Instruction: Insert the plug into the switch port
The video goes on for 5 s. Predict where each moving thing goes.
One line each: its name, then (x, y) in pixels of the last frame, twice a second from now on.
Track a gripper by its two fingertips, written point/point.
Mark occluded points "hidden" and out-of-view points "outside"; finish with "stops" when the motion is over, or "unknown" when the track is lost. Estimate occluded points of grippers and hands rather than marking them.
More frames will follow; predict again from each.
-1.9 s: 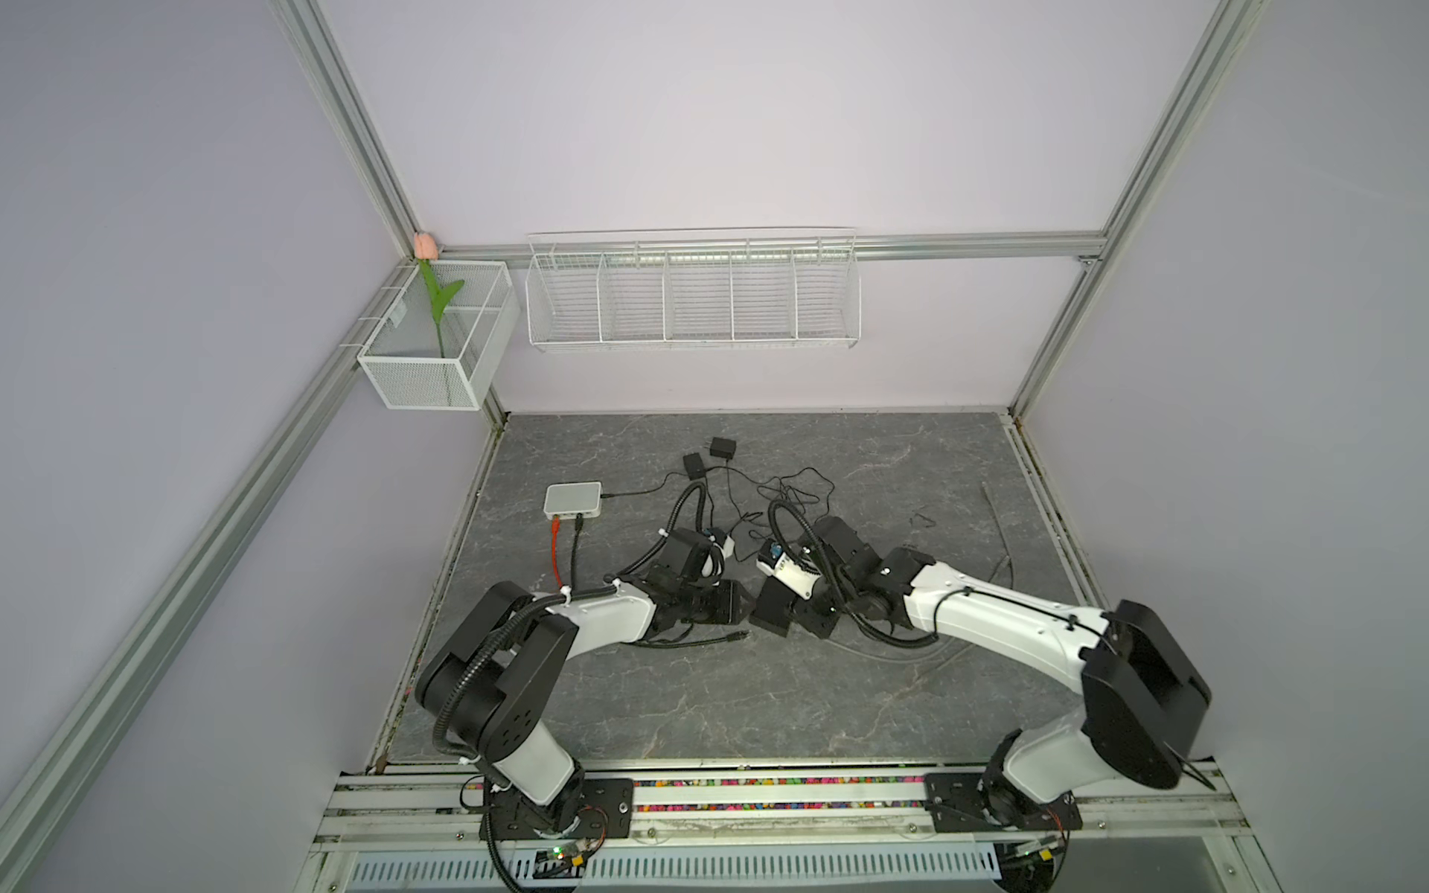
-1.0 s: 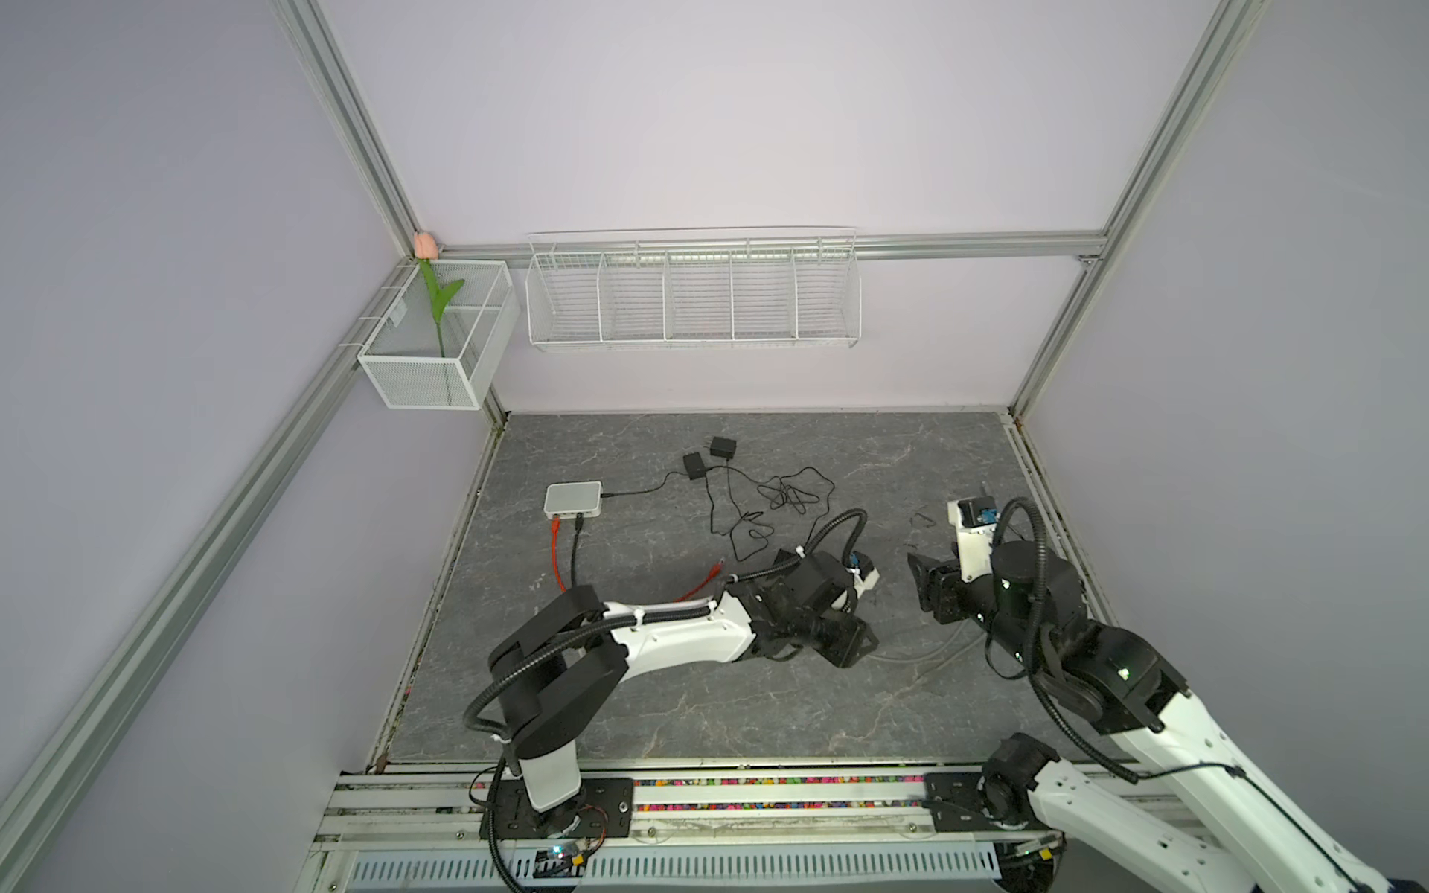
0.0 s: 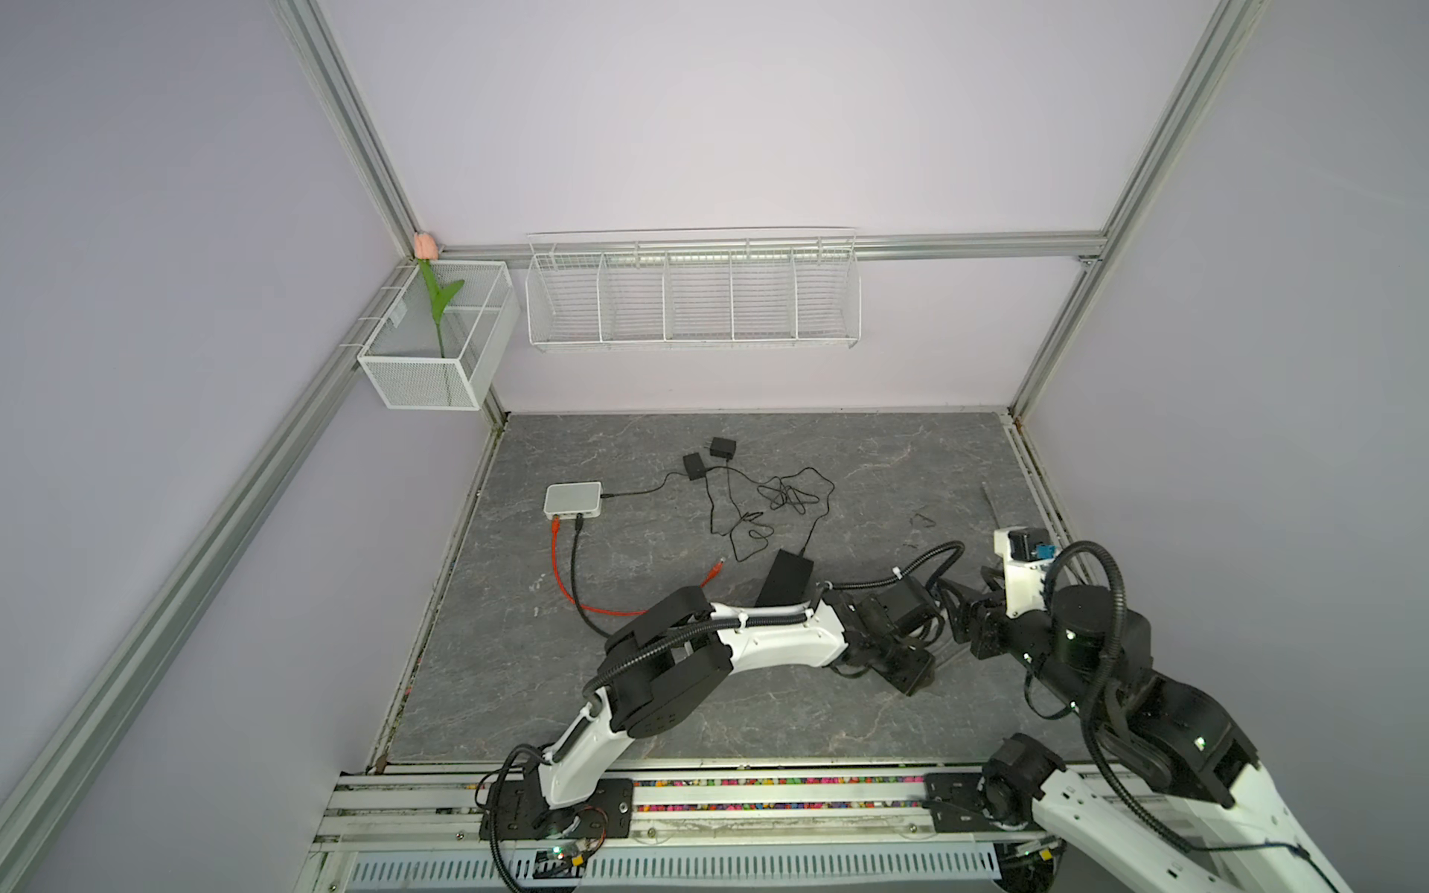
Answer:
gray ethernet cable: (996, 603) (996, 603) (996, 603) (996, 603) (996, 603) (996, 603) (996, 603) (996, 603) (993, 602) (981, 597) (963, 592)
left gripper: (913, 694)/(933, 674) (913, 694)/(932, 674) (913, 694)/(931, 674) (914, 694)/(932, 674) (913, 694)/(931, 674) (902, 683)/(921, 660) (902, 688)/(922, 663) (916, 701)/(936, 677) (922, 703)/(941, 680) (913, 703)/(929, 687) (894, 698)/(906, 687)
right gripper: (951, 621)/(940, 587) (954, 626)/(942, 593) (955, 629)/(944, 598) (953, 627)/(942, 596) (956, 626)/(946, 593) (975, 624)/(962, 587) (1007, 617)/(994, 575) stops

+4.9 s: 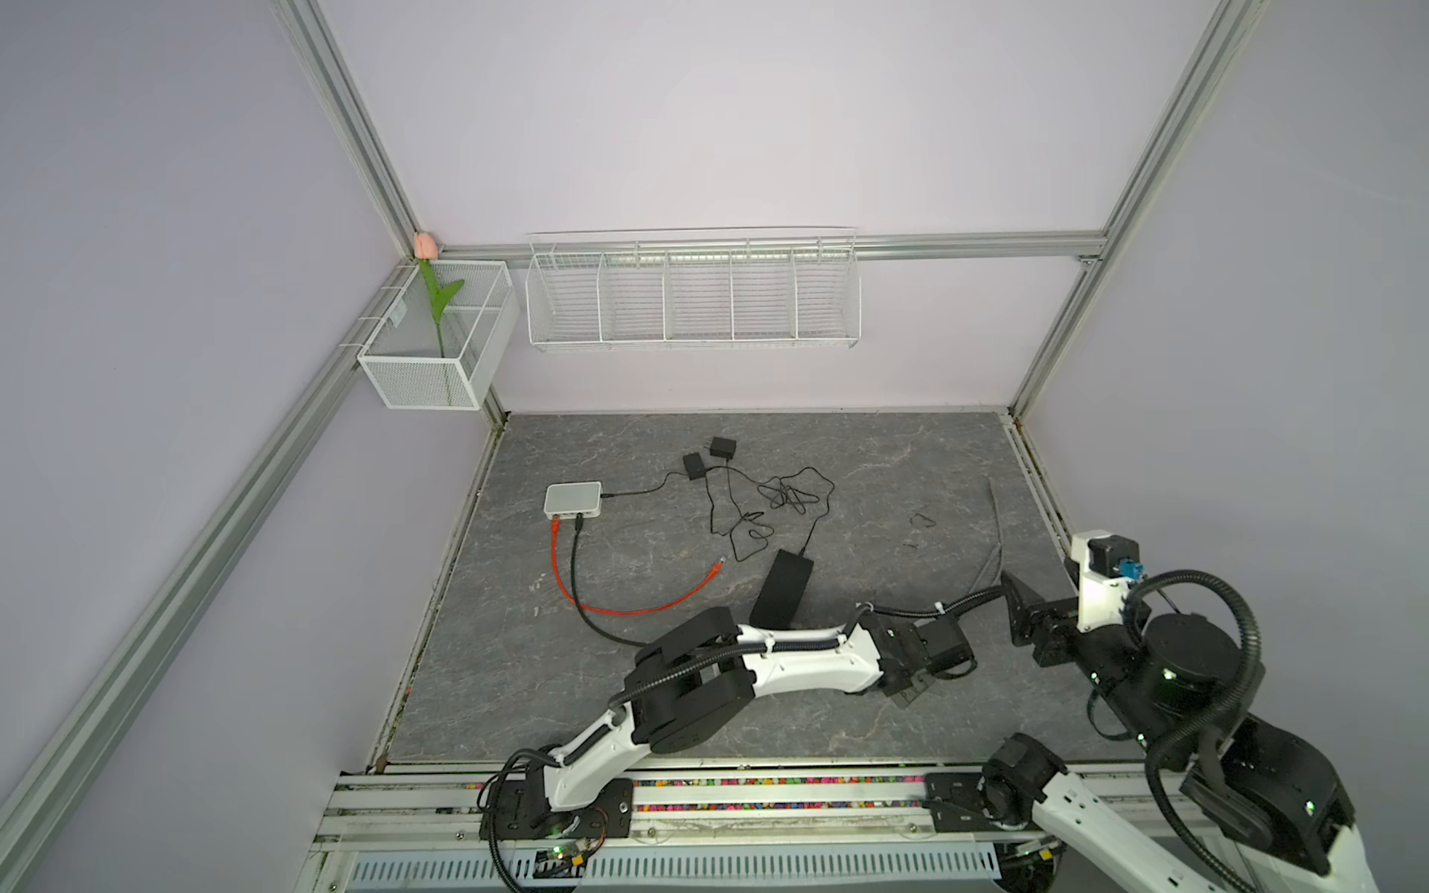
gray ethernet cable: (971, 594) (932, 583) (893, 573) (861, 565) (855, 584) (850, 614) (852, 615) (862, 606) (871, 597) stops
left gripper: (907, 703)/(920, 692) (846, 675)/(852, 666) (785, 647)/(784, 639) (736, 627)/(730, 620) (732, 634)/(725, 628) (726, 638)/(719, 632) (728, 630)/(722, 623) (740, 608)/(736, 601) (752, 587)/(749, 578) (765, 570)/(763, 563) (769, 566)/(767, 559)
right gripper: (1014, 616)/(1003, 574) (952, 607)/(962, 572) (891, 599)/(921, 571) (835, 594)/(879, 571) (789, 612)/(825, 595) (753, 624)/(786, 624) (767, 624)/(791, 623) (802, 627)/(821, 617) (837, 631)/(850, 612) stops

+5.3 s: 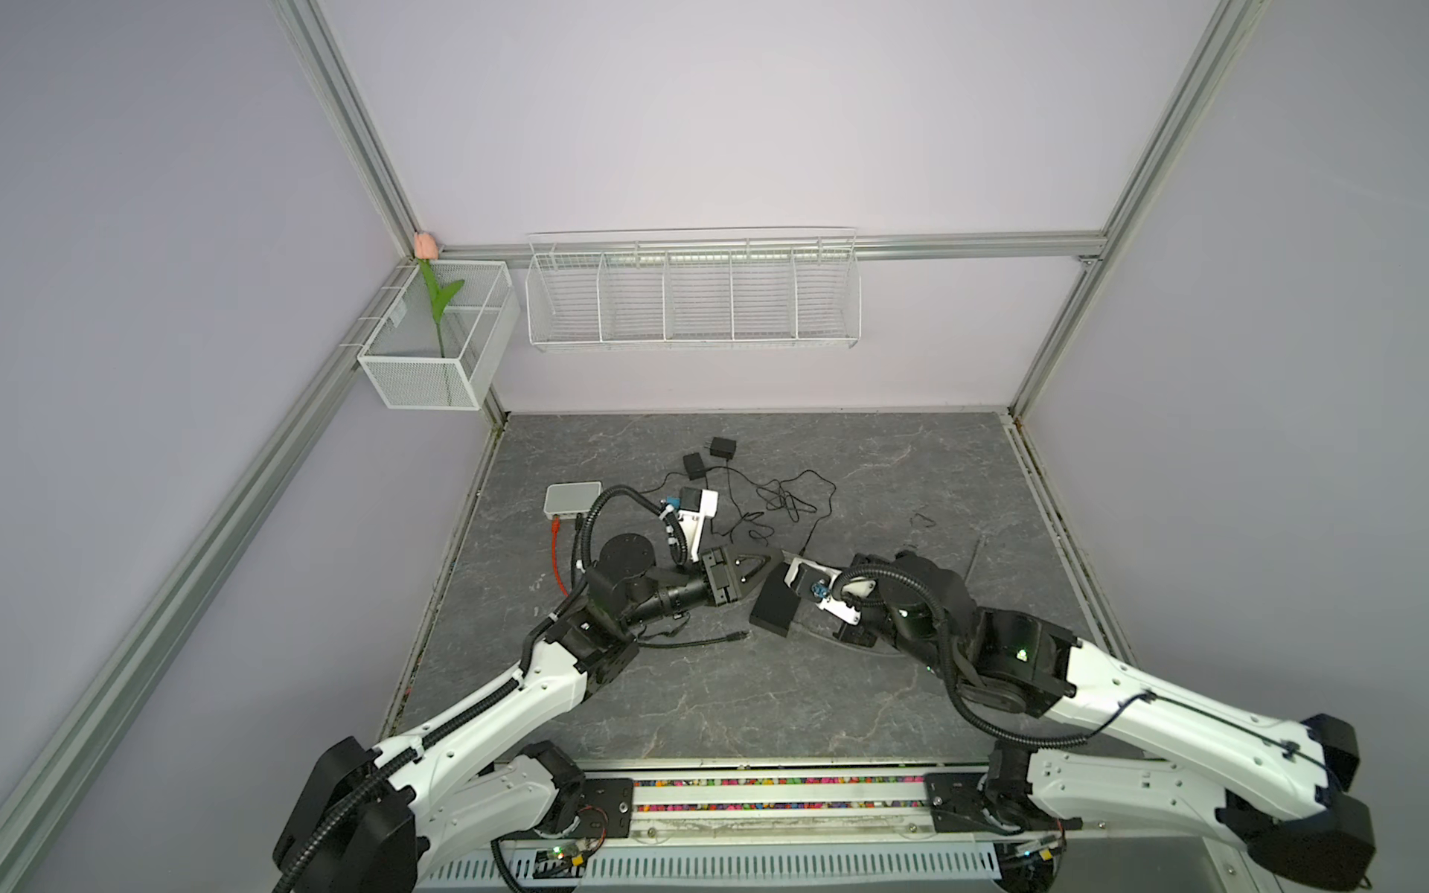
gray ethernet cable: (882, 594) (882, 594) (882, 594) (882, 594) (882, 592) (882, 592) (882, 592) (884, 592) (892, 596) (904, 609) (911, 618)
right gripper: (835, 636)/(846, 614) (828, 638)/(840, 616) (826, 638)/(837, 616) (833, 632)/(842, 607) (815, 594)/(844, 585) (804, 587)/(826, 576) (802, 585)/(813, 574) (807, 582)/(813, 575) (828, 590)/(834, 583) (823, 609)/(830, 601) (818, 619)/(824, 610)

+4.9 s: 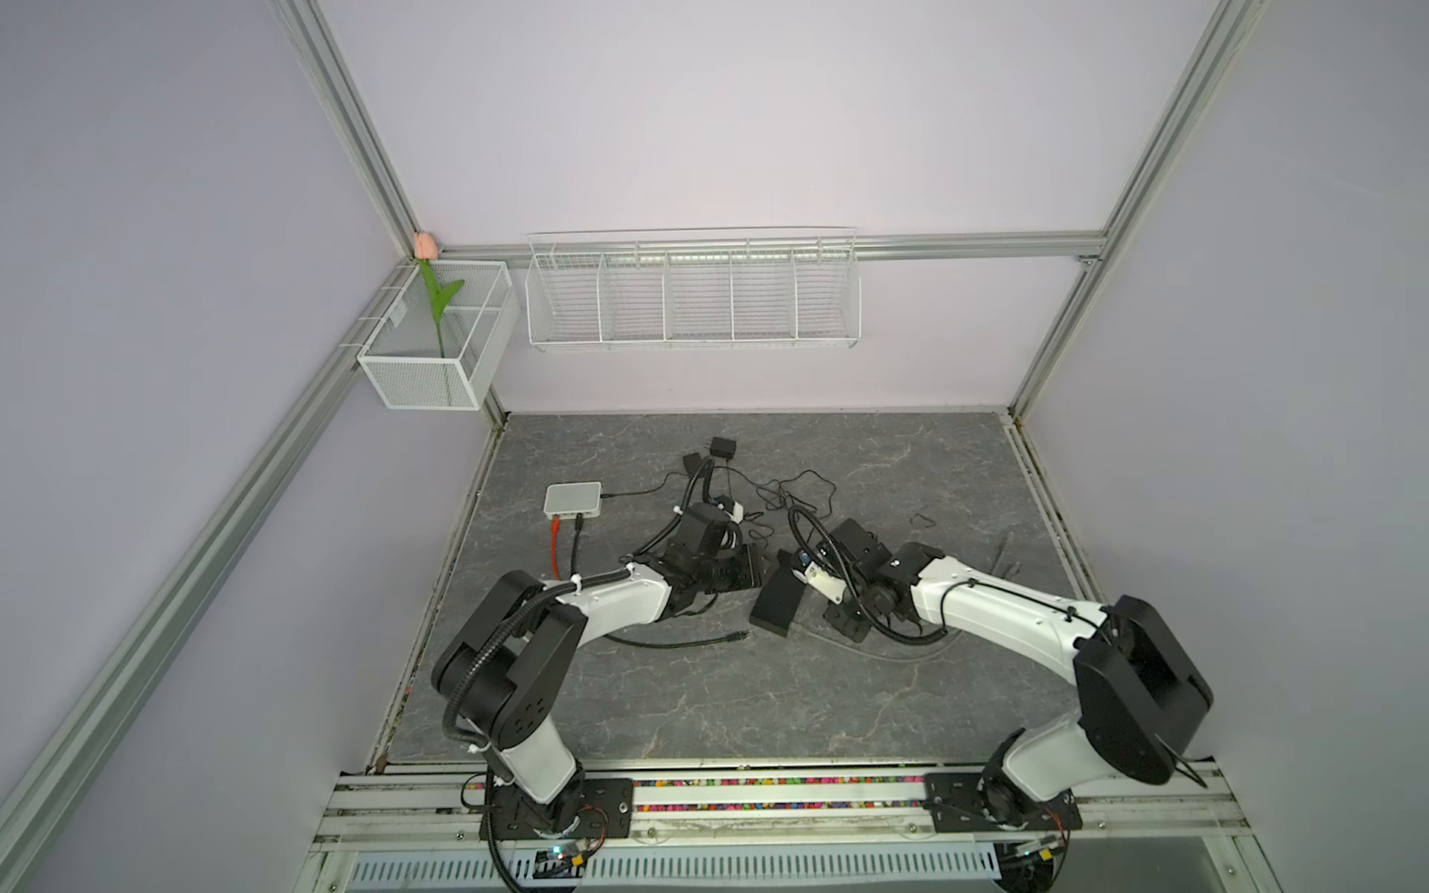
left gripper: (768, 583)/(766, 556) (775, 587)/(773, 560) (774, 589)/(773, 562) (773, 590)/(773, 563) (773, 592)/(773, 565) (773, 592)/(774, 566) (772, 593)/(775, 568) (769, 596)/(774, 572) (767, 602)/(773, 577) stops
right gripper: (819, 618)/(826, 609) (811, 621)/(817, 612) (809, 621)/(816, 612) (808, 621)/(814, 612) (806, 621)/(813, 612) (806, 621)/(813, 612) (805, 621)/(812, 612) (803, 621)/(810, 612) (802, 621)/(809, 612) (802, 612)/(809, 603) (803, 589)/(810, 580)

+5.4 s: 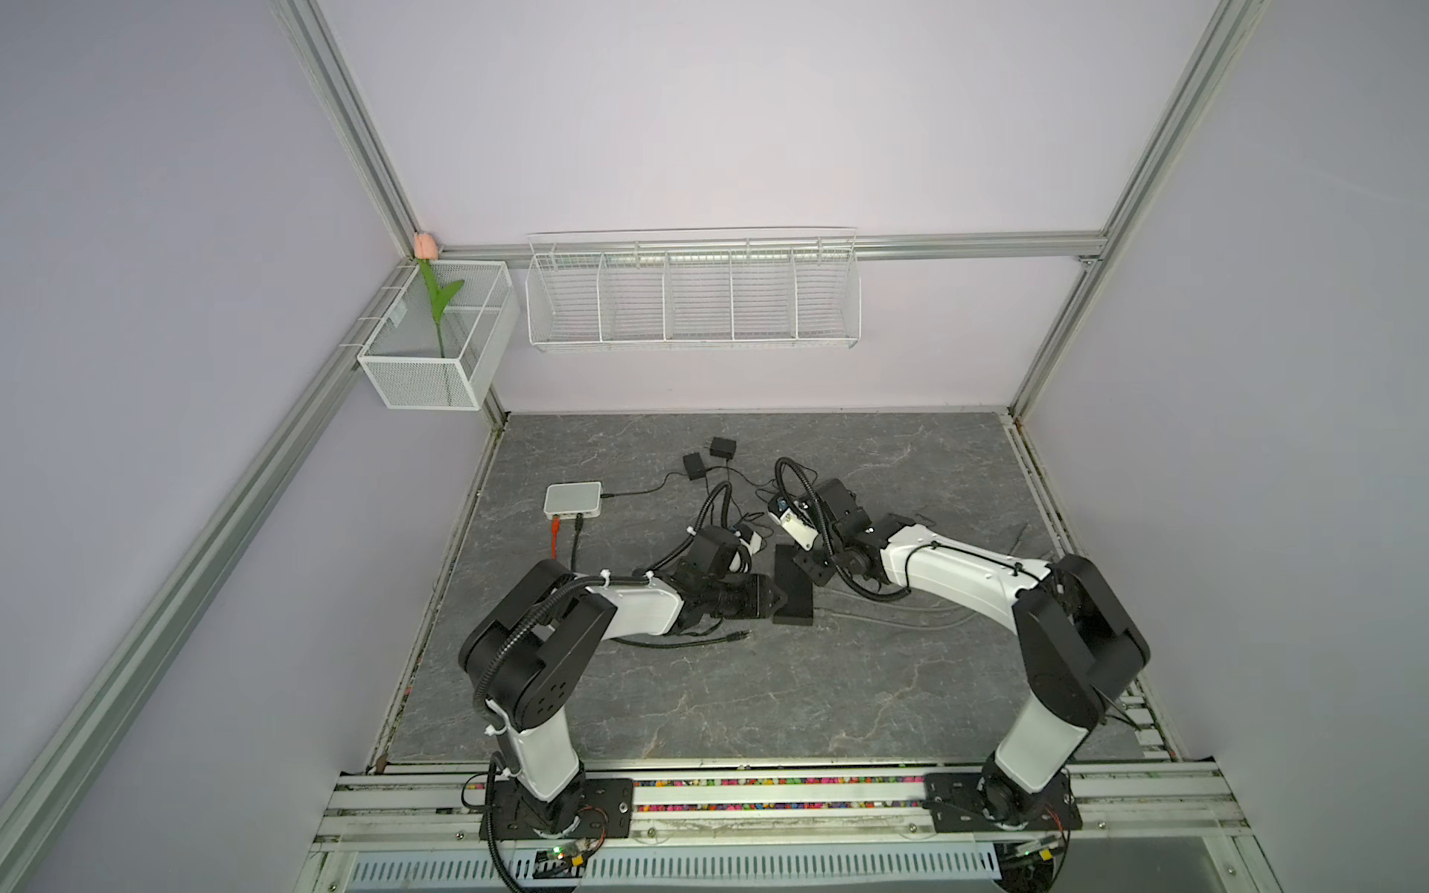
left gripper: (784, 609)/(784, 589) (773, 603)/(773, 582) (767, 598)/(767, 578) (771, 593)/(771, 572) (778, 588)/(778, 566) (779, 585)/(780, 563) (774, 582)/(776, 560) (770, 580)/(772, 558) (765, 578)/(767, 556) (756, 572)/(759, 550) (736, 557)/(736, 531)
right gripper: (804, 572)/(811, 563) (817, 570)/(827, 557) (832, 577)/(843, 560) (826, 589)/(837, 572) (818, 593)/(827, 578) (814, 596)/(821, 584) (809, 596)/(816, 584) (804, 594)/(811, 582) (799, 591)/(805, 580) (794, 580)/(803, 567) (813, 548)/(837, 536)

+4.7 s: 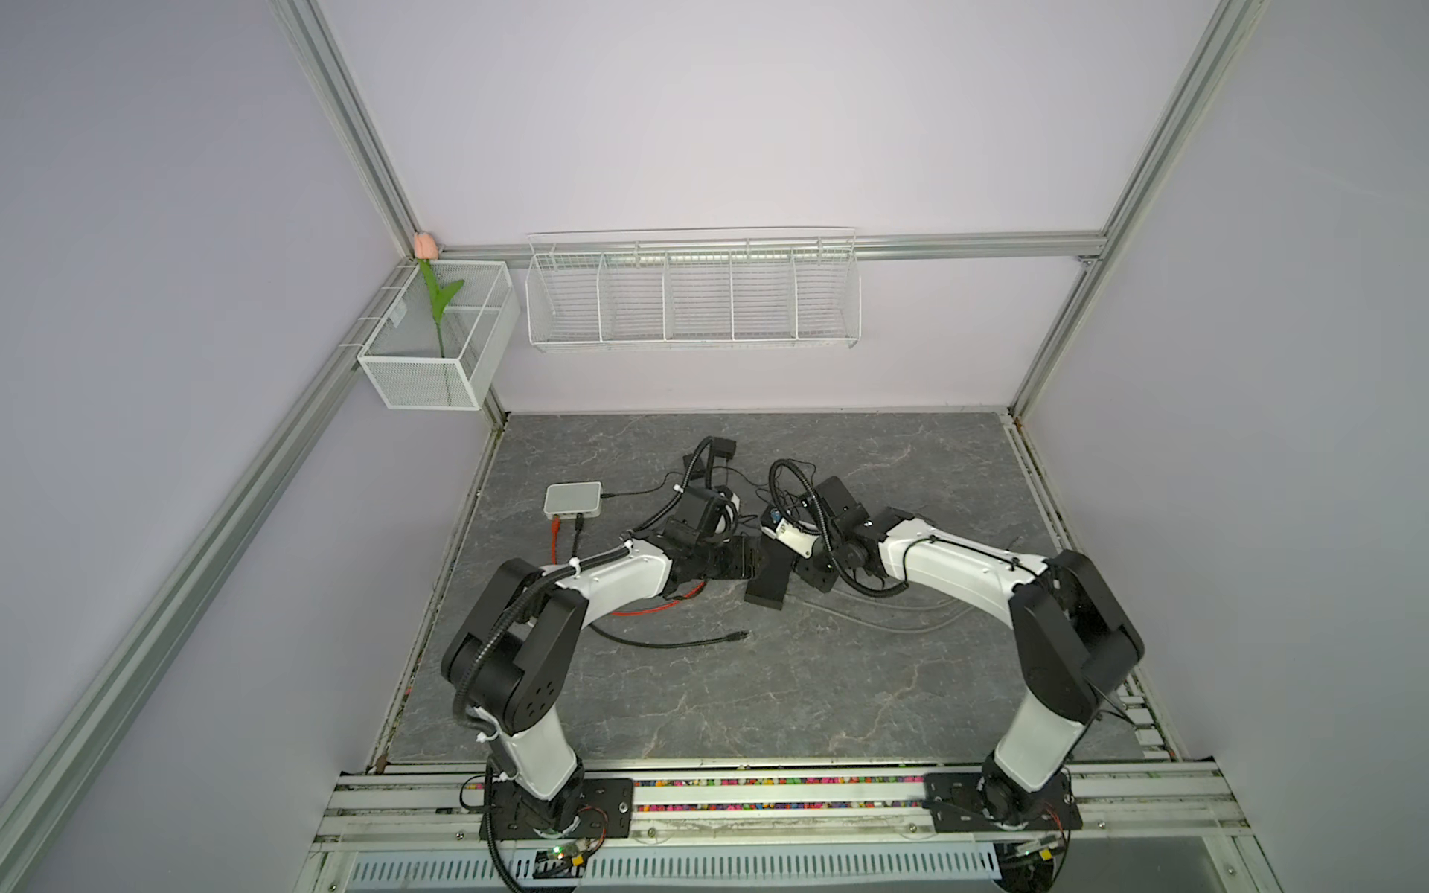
left gripper: (755, 569)/(757, 547) (723, 549)/(721, 520) (652, 565)/(645, 516) (614, 578)/(577, 545) (607, 575)/(538, 578) (606, 578)/(537, 582) (598, 576)/(526, 586) (579, 565)/(505, 588) (569, 555)/(496, 584) (553, 537)/(483, 579) (547, 542)/(484, 587)
right gripper: (793, 576)/(804, 560) (826, 529)/(860, 520) (891, 525)/(933, 518) (917, 571)/(979, 562) (930, 593)/(1002, 586) (933, 592)/(1013, 588) (935, 587)/(1019, 586) (936, 567)/(1018, 568) (943, 552)/(1024, 557) (948, 544)/(1023, 554) (944, 539)/(1016, 550)

